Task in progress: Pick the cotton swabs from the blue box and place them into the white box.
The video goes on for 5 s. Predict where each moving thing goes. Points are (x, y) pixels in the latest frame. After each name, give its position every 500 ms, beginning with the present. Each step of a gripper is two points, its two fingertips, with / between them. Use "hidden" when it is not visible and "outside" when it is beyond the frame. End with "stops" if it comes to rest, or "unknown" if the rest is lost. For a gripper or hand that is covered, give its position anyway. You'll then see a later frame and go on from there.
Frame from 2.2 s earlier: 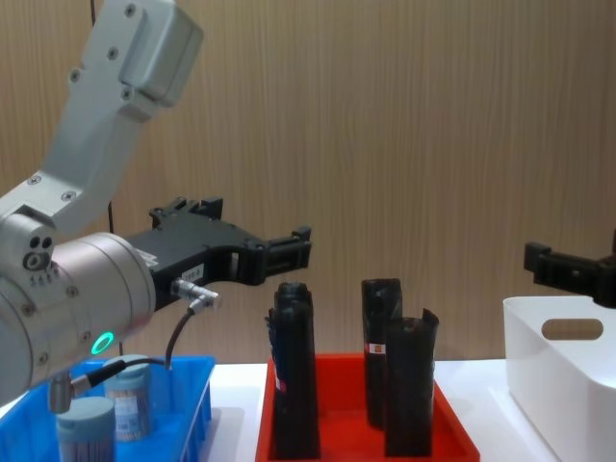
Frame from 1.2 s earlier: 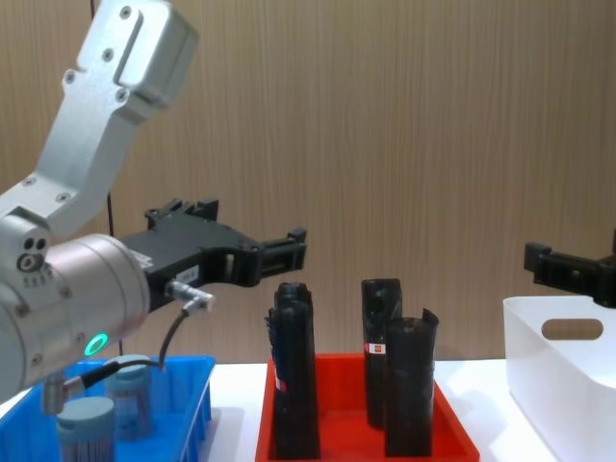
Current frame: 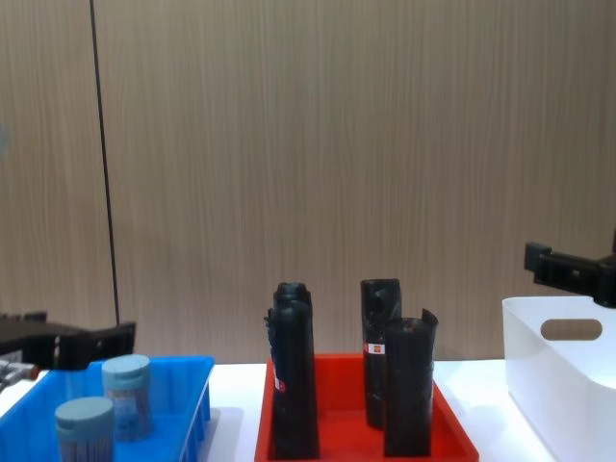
clear cotton swab jar with light blue lid: (87, 437) (87, 437) (87, 437) (87, 437) (87, 437) (86, 431) (79, 402) (98, 362) (136, 315) (177, 272) (234, 244)
left gripper: (129, 337)/(40, 322) (99, 386)/(12, 376) (95, 403)/(17, 397) (106, 409)/(36, 402) (116, 416)/(56, 408) (116, 411)/(80, 403) (107, 379)/(69, 372) (124, 338)/(86, 328) (157, 290)/(122, 276) (193, 244)/(161, 229) (237, 209)/(209, 200)

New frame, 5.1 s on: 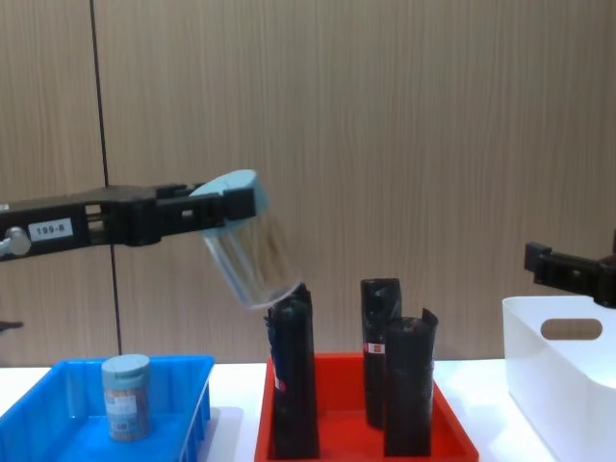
clear cotton swab jar with light blue lid: (245, 239) (274, 230) (280, 226) (283, 225) (284, 224) (284, 224) (284, 224) (284, 224) (284, 224) (276, 229) (279, 228)
left gripper: (246, 202)/(218, 194) (265, 191)/(237, 186) (270, 186)/(242, 183) stops
right gripper: (531, 257)/(614, 242) (531, 257)/(614, 242) (522, 253)/(605, 235) (495, 246)/(570, 223) (446, 238)/(509, 211) (389, 234)/(440, 203) (331, 251)/(380, 215) (295, 263)/(348, 224) (260, 275)/(316, 233) (254, 275)/(294, 241) (261, 270)/(289, 243)

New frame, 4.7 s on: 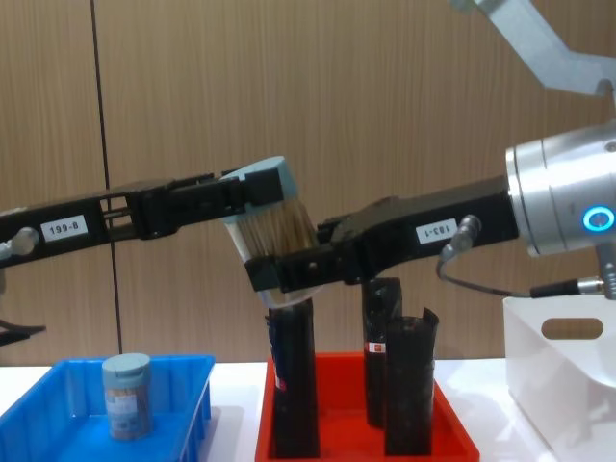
clear cotton swab jar with light blue lid: (272, 231) (284, 225) (351, 208) (448, 211) (546, 214) hidden hidden hidden (603, 384) stops
left gripper: (273, 185)/(243, 182) (275, 186)/(239, 180) (275, 187)/(239, 180) (275, 187)/(239, 180) (275, 187)/(239, 180) (275, 187)/(239, 180) (277, 188)/(239, 181) (283, 197)/(243, 188) (290, 205)/(247, 194) (314, 237)/(256, 219) (323, 255)/(255, 233)
right gripper: (253, 274)/(283, 245) (266, 268)/(293, 242) (337, 244)/(365, 221) (432, 243)/(463, 225) (528, 242)/(561, 228) (577, 273)/(598, 263) (607, 305)/(614, 296) (598, 307)/(614, 295) (590, 308)/(614, 294) (564, 307)/(614, 289) (543, 296)/(614, 278)

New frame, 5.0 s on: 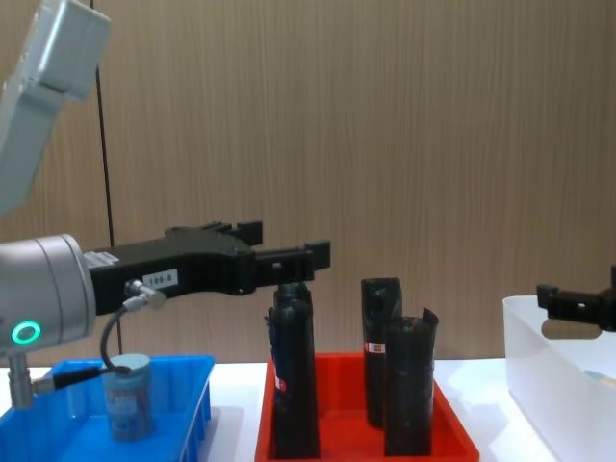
left gripper: (323, 255)/(255, 233) (322, 258)/(246, 232) (315, 254)/(233, 223) (307, 245)/(220, 213) (305, 243)/(216, 210) stops
right gripper: (543, 296)/(614, 278) (535, 271)/(614, 254) (531, 259)/(614, 243) (531, 257)/(614, 242) (524, 263)/(607, 247) (505, 277)/(587, 260) (465, 309)/(540, 290) (426, 340)/(499, 320) (405, 356)/(474, 336) (387, 359)/(452, 338) (372, 356)/(426, 336)

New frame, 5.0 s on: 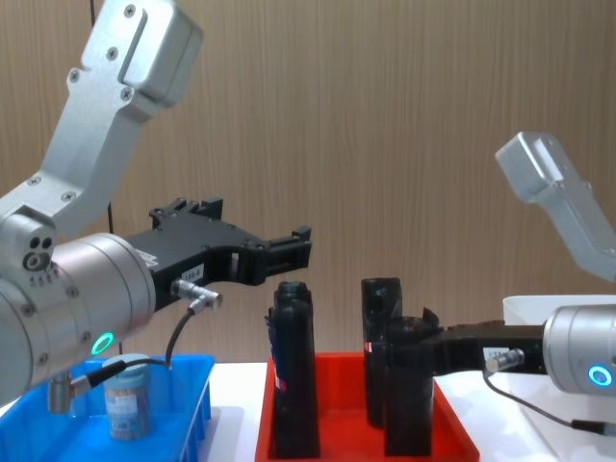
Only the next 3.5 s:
black roll of plastic bags: (409, 393) (406, 388) (407, 347) (475, 277) (542, 206) (596, 228) (613, 341) hidden
right gripper: (372, 356)/(426, 336) (373, 346)/(410, 328) (377, 289)/(416, 274) (448, 219)/(486, 207) (519, 150)/(555, 141) (574, 174)/(606, 165) (593, 211)/(614, 197) (591, 232)/(614, 217)

